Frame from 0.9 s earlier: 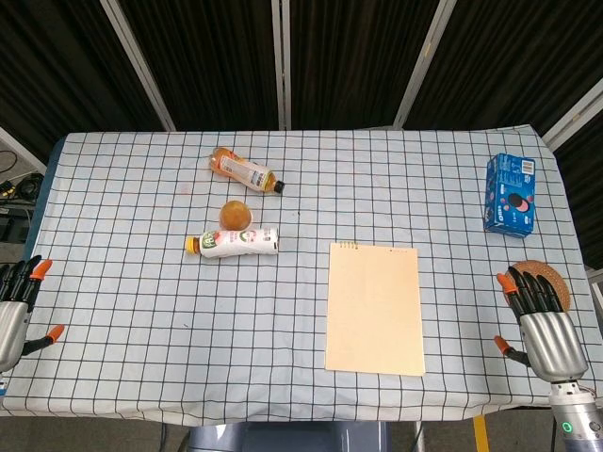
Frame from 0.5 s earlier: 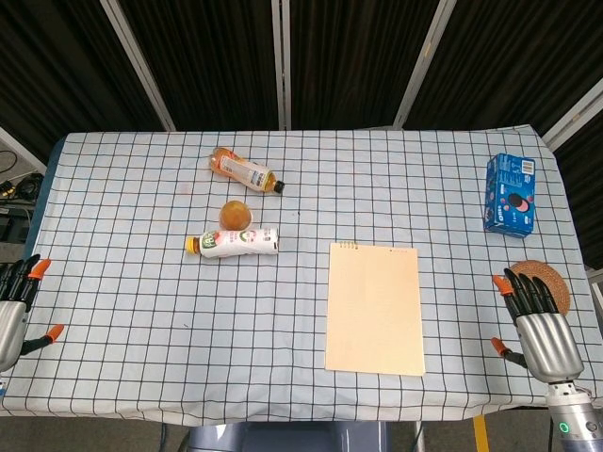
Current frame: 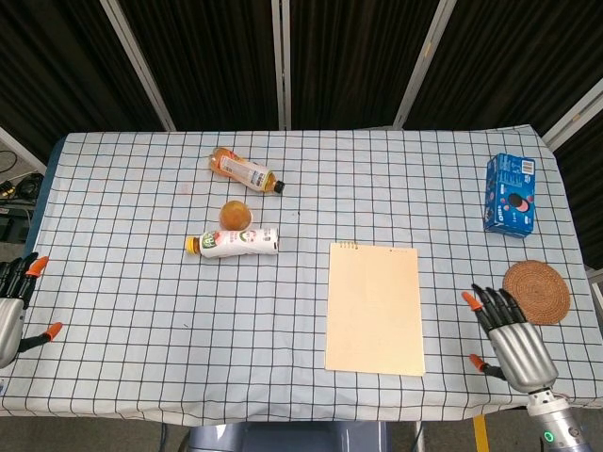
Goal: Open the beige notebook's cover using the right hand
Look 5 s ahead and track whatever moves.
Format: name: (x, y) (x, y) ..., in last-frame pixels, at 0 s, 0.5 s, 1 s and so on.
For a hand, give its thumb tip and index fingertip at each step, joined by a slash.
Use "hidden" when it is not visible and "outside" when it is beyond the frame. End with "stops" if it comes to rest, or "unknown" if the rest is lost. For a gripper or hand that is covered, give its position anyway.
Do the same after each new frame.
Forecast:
beige spiral notebook: (375, 309) (375, 309) (375, 309) (375, 309) (374, 307) (368, 298) (361, 284) (356, 277) (360, 300) (373, 338) (383, 370)
left robot hand: (60, 324)/(47, 257) (54, 321)/(38, 254) (51, 319)/(34, 252) (51, 318)/(32, 251) (52, 318)/(33, 251) (51, 318)/(32, 251) (49, 316)/(27, 250) stops
right robot hand: (471, 356)/(464, 293) (430, 384)/(409, 327) (416, 379)/(398, 325) (411, 376)/(395, 323) (412, 374)/(397, 322) (409, 360)/(394, 318) (401, 343)/(386, 301) (388, 329)/(374, 282) (382, 314)/(375, 296) (405, 340)/(396, 325) (420, 363)/(411, 351)

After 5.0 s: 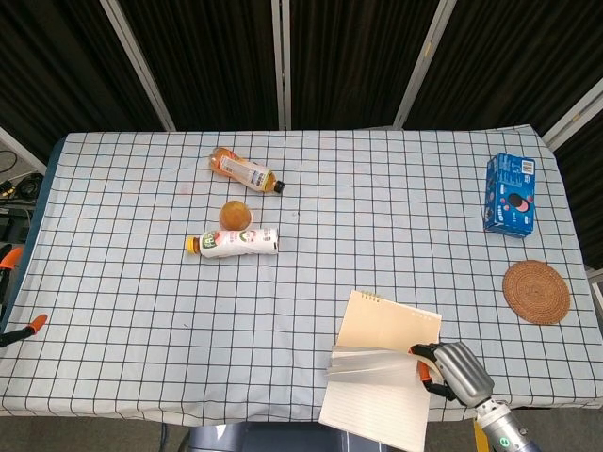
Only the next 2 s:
beige spiral notebook: (383, 370) (388, 358) (403, 310) (408, 290) (408, 289)
left robot hand: (45, 315)/(23, 249) (40, 312)/(13, 245) (39, 307)/(13, 241) (42, 307)/(19, 241) (41, 308)/(18, 241)
right robot hand: (420, 363)/(411, 351) (440, 296)/(434, 283) (466, 226)/(468, 205) (458, 223)/(469, 178) (460, 225)/(473, 176)

